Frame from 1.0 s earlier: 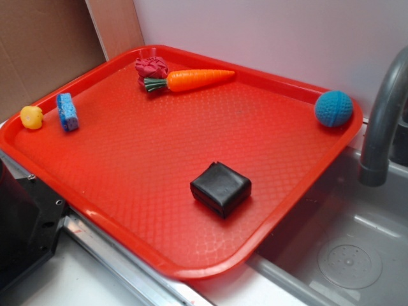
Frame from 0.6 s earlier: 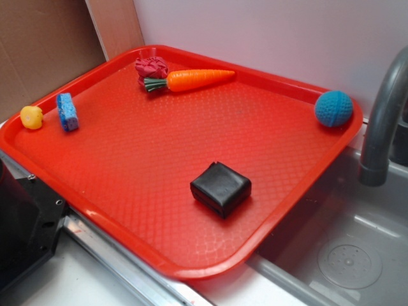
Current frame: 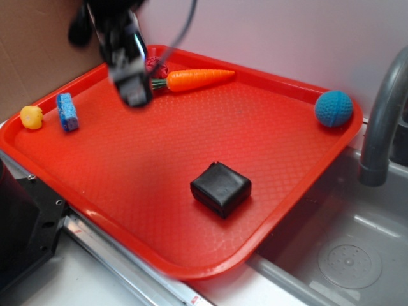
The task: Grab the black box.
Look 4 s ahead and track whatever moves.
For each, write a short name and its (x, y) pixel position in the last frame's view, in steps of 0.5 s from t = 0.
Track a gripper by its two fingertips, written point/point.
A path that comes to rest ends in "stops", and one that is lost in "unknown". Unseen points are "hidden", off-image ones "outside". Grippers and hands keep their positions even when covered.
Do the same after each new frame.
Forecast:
black box: (221, 189) (221, 189) (221, 189) (221, 189) (221, 189) (222, 190) (228, 194) (193, 162) (159, 129)
robot's right gripper: (146, 64)/(152, 94) (163, 125)/(151, 165) (163, 125)/(151, 165) (226, 137)/(201, 177) (258, 151)/(223, 189) (263, 181)/(222, 218) (258, 202)/(218, 236) (240, 198)/(208, 231) (191, 126)/(170, 162)

